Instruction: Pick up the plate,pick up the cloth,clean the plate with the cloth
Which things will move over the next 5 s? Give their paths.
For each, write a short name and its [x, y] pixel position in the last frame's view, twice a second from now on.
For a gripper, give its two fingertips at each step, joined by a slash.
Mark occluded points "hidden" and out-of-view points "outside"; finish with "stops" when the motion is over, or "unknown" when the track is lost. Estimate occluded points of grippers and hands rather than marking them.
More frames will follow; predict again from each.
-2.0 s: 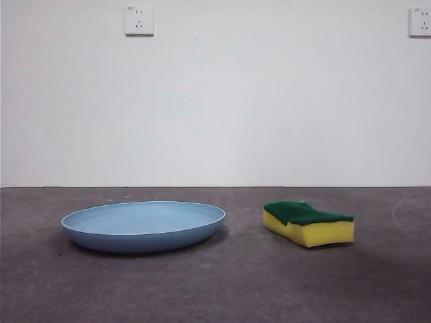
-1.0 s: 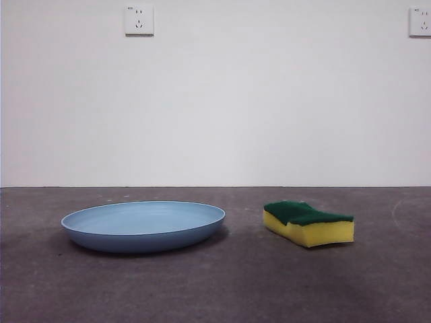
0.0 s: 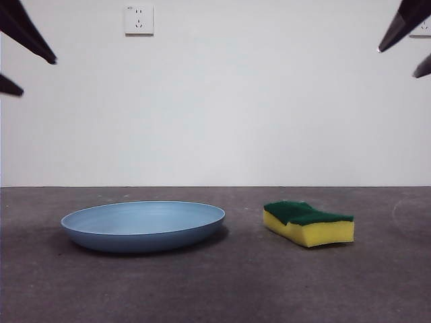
blue plate: [143, 226] [143, 226] [143, 226] [143, 209] [124, 122] [112, 101] [113, 106] [118, 115] [196, 106] [213, 101] [194, 120]
yellow and green sponge: [308, 223] [308, 223] [308, 223] [308, 223] [308, 223] [308, 223] [303, 197] [291, 137] [235, 76] [172, 90] [229, 119]
left gripper: [22, 94]/[55, 63] [45, 175]/[88, 160] [62, 224]/[104, 216] [80, 196]/[93, 195] [63, 107]/[69, 107] [50, 86]/[56, 86] [52, 91]/[58, 91] [58, 99]/[63, 100] [124, 96]/[130, 97] [143, 83]/[149, 82] [126, 100]/[132, 100]
right gripper: [379, 51]/[414, 76] [372, 46]/[422, 82] [369, 44]/[425, 84] [370, 54]/[427, 89] [309, 115]/[359, 125] [286, 196]/[330, 193] [286, 196]/[318, 191] [290, 135]/[303, 131] [236, 70]/[245, 68] [169, 87]/[180, 86] [229, 119]/[238, 116]

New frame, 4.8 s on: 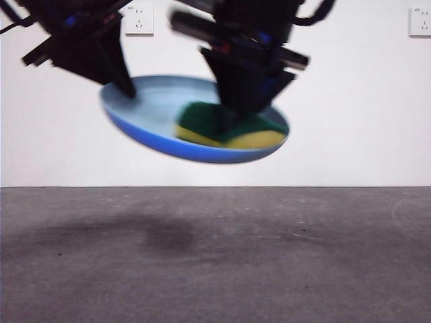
blue plate: [195, 119] [194, 121] [209, 103] [203, 117] [160, 176] [132, 219] [133, 228] stops
yellow and green sponge: [230, 128] [228, 109] [207, 117] [254, 116] hidden hidden hidden [295, 188] [302, 223] stops
left gripper: [127, 98]/[133, 98] [126, 102]/[132, 102] [141, 83]/[148, 83] [133, 93]/[138, 92] [98, 154]/[104, 155] [67, 196]/[86, 199] [47, 140]/[96, 139] [10, 10]/[56, 2] [2, 6]/[47, 0] [23, 16]/[69, 2] outside
right gripper: [228, 128]/[238, 124] [229, 109]/[237, 106] [210, 114]/[221, 111] [249, 118]/[257, 115] outside outside outside [292, 186]/[301, 183] [258, 223]/[321, 219] [285, 137]/[319, 141] outside

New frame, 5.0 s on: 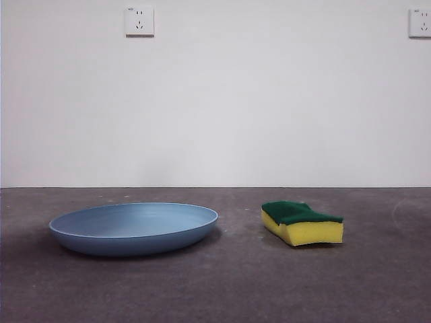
right gripper: outside [402, 14]/[405, 18] [404, 23]/[408, 28] [406, 29]/[409, 36] [406, 29]/[409, 36] [406, 29]/[409, 36] [406, 29]/[409, 36] [406, 29]/[409, 36] [412, 30]/[416, 37] outside outside

